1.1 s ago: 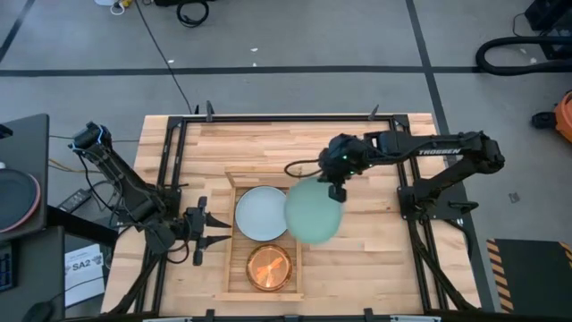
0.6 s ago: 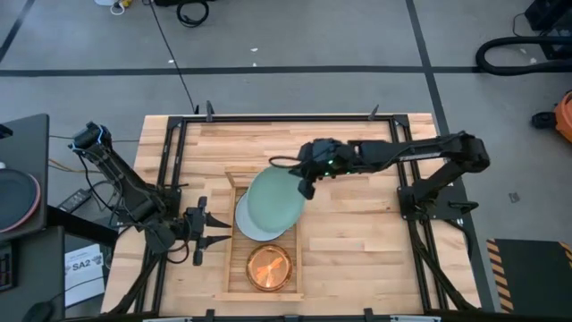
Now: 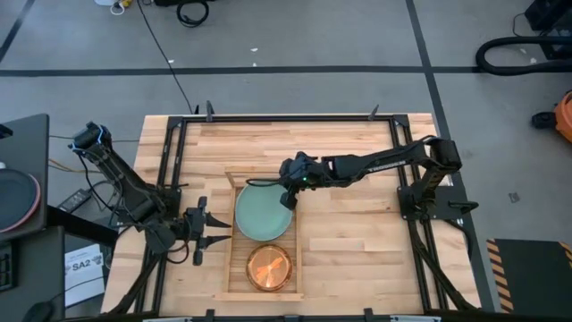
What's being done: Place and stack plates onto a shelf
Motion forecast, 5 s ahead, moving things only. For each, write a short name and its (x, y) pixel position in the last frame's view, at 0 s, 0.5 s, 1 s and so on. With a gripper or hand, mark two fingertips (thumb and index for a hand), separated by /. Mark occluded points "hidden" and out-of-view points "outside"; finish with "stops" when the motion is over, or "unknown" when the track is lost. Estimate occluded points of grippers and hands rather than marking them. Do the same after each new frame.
robot's left gripper: (232, 228)/(232, 237) (232, 228)/(232, 237) (232, 228)/(232, 237) (232, 227)/(232, 237) (248, 215)/(247, 225) (254, 187)/(252, 197) (231, 167)/(231, 176) (198, 172)/(197, 181) (205, 177)/(204, 186) (220, 181)/(219, 189) (221, 182)/(220, 191)
robot's right gripper: (277, 181)/(277, 181) (277, 183)/(277, 181) (276, 184)/(277, 181) (276, 186)/(278, 180) (273, 184)/(275, 178) (271, 181)/(273, 175) (288, 166)/(290, 159) (329, 149)/(330, 141) (355, 148)/(356, 140) (362, 154)/(362, 147) (371, 161)/(371, 154)

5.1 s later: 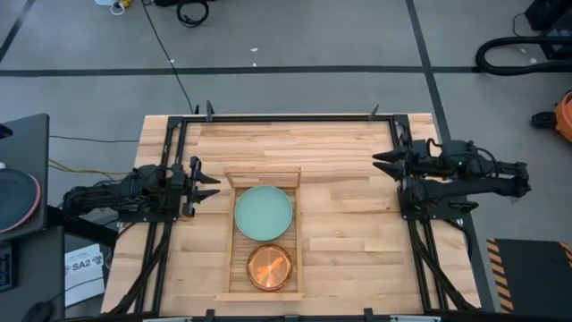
human hand: outside outside outside outside outside outside outside outside (11, 316)/(26, 306) (21, 319)/(32, 310) (22, 320)/(32, 314)
robot's right gripper: (372, 163)/(372, 156) (373, 166)/(373, 160) (361, 171)/(361, 165) (357, 174)/(357, 168) stops

